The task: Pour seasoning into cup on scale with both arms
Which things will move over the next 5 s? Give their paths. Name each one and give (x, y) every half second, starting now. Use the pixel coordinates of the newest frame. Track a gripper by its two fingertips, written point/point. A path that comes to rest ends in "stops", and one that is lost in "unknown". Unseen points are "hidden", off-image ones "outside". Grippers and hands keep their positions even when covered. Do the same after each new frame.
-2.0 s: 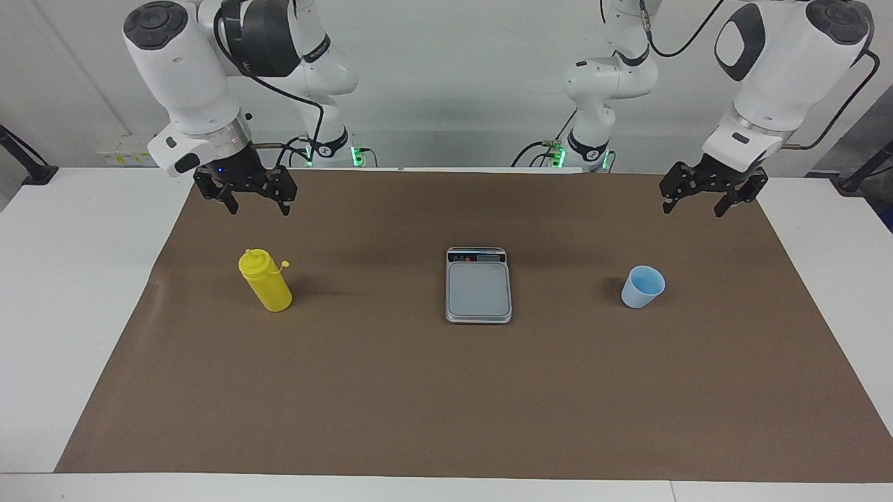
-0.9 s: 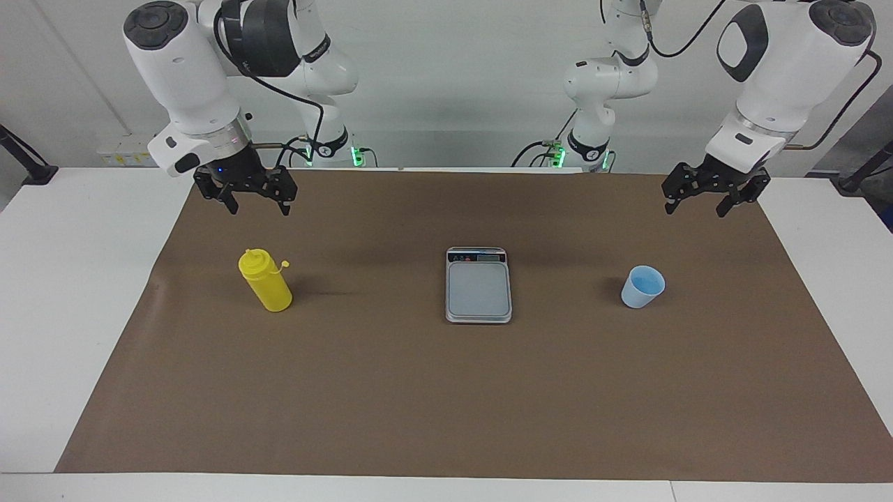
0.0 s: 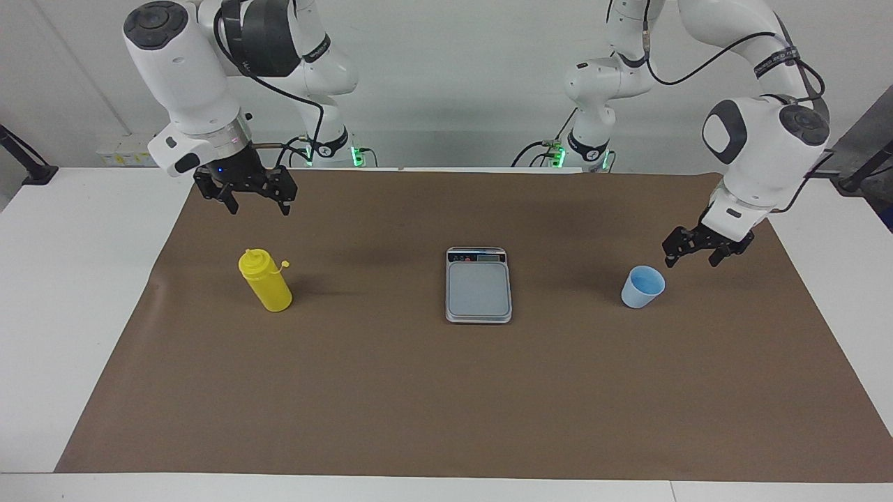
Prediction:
blue plastic cup: (643, 286) (643, 286) (643, 286) (643, 286) (649, 289) (660, 277) (576, 266) (524, 259) (490, 274) (481, 278) (479, 280)
robot's left gripper: (670, 268)/(710, 266) (657, 283)/(693, 279) (646, 290)/(680, 285) (652, 293)/(666, 291) (667, 290)/(668, 290) (669, 277)/(670, 276) (572, 266)/(574, 265) (520, 261)/(522, 261) (500, 278)/(501, 278) (493, 280)/(495, 280) (492, 282)/(494, 282)
robot's right gripper: (237, 210)/(285, 211) (237, 210)/(285, 211) (237, 210)/(285, 211) (237, 210)/(285, 211) (237, 210)/(285, 211) (237, 210)/(285, 211) (237, 210)/(285, 211) (237, 210)/(285, 211) (237, 210)/(285, 211) (220, 208)/(267, 211) (219, 205)/(266, 210)

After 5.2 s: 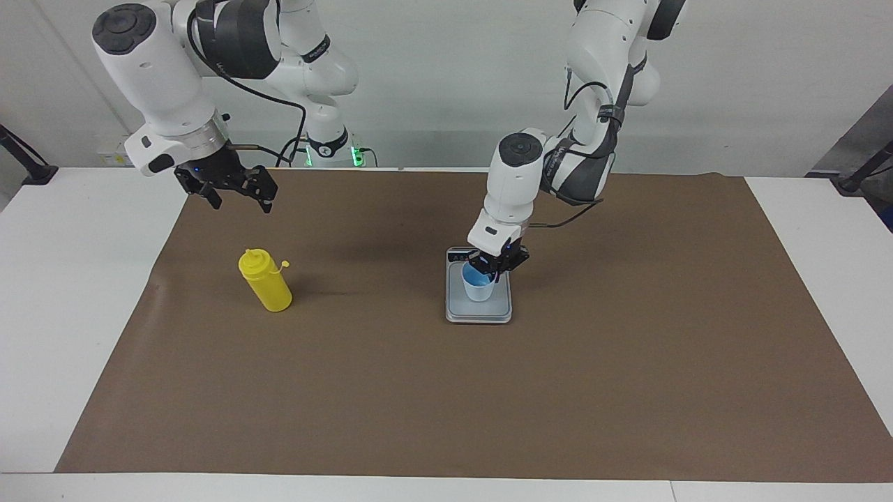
yellow squeeze bottle: (265, 280) (265, 280) (265, 280) (265, 280) (265, 280) (269, 277) (269, 275) (274, 281) (303, 294) (347, 303) (369, 315)
robot's left gripper: (489, 283)/(498, 282) (511, 276)/(552, 270) (588, 265)/(632, 260) (653, 250)/(699, 248) (672, 223)/(720, 223) (673, 210)/(721, 211) (673, 204)/(722, 205) stops
robot's right gripper: (218, 207)/(261, 217) (207, 231)/(235, 250) (211, 258)/(230, 286) (224, 272)/(235, 304) (245, 280)/(253, 313) (262, 267)/(272, 298) (268, 260)/(278, 283) (269, 270)/(272, 294) (302, 287)/(300, 310) (350, 292)/(351, 314) (363, 309)/(371, 327)

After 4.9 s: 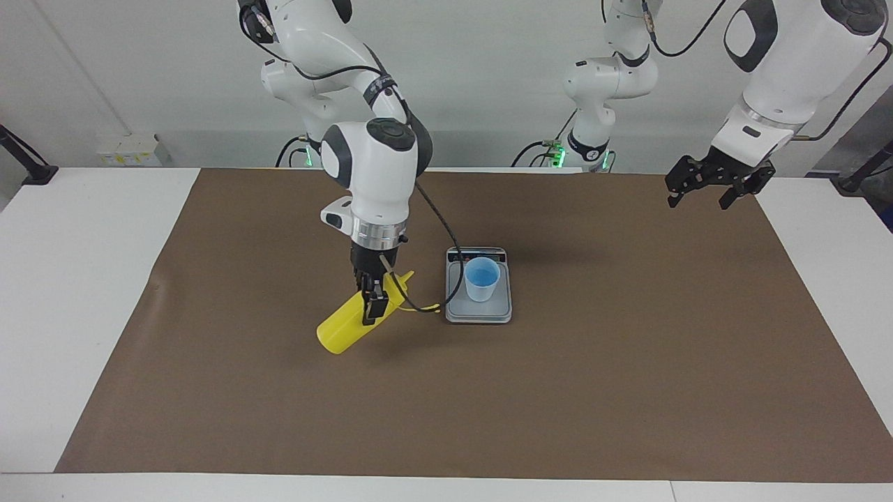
yellow squeeze bottle: (363, 314) (393, 321) (421, 318) (437, 313) (447, 310) (453, 310) (459, 303) (449, 304) (418, 303) (400, 303) (357, 308)
robot's right gripper: (361, 305)/(368, 324) (391, 311)/(403, 326) (417, 309)/(436, 320) (430, 311)/(453, 317) (440, 307)/(464, 312) (450, 303)/(476, 307) (450, 301)/(476, 305) (451, 304)/(476, 307) (420, 293)/(435, 299) (399, 295)/(395, 309) (365, 302)/(355, 322)

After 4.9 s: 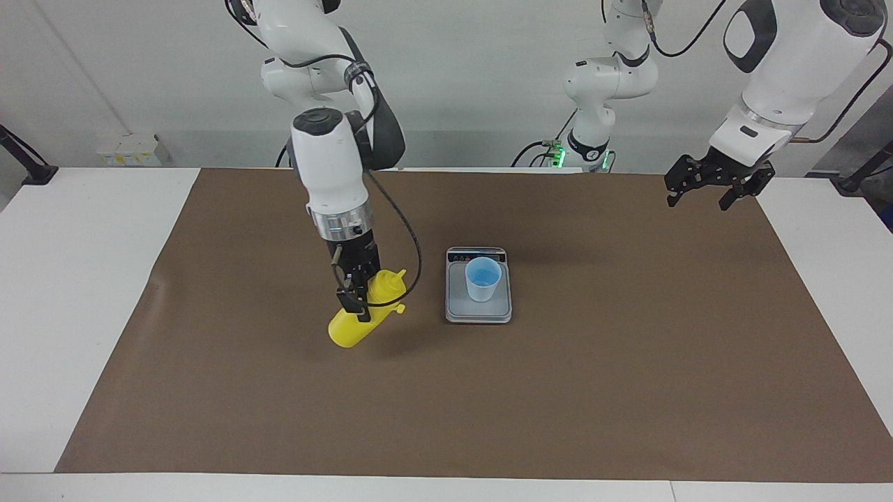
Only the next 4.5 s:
yellow squeeze bottle: (367, 308) (331, 306) (306, 295) (284, 276) (276, 277) stops
robot's right gripper: (372, 302)/(363, 320) (326, 296)/(314, 317) (291, 270)/(280, 291) (288, 266)/(280, 285) (266, 254)/(252, 287) (219, 250)/(221, 279) (199, 237)/(224, 252) (222, 206)/(265, 215) (243, 187)/(292, 193) (244, 189)/(292, 195)

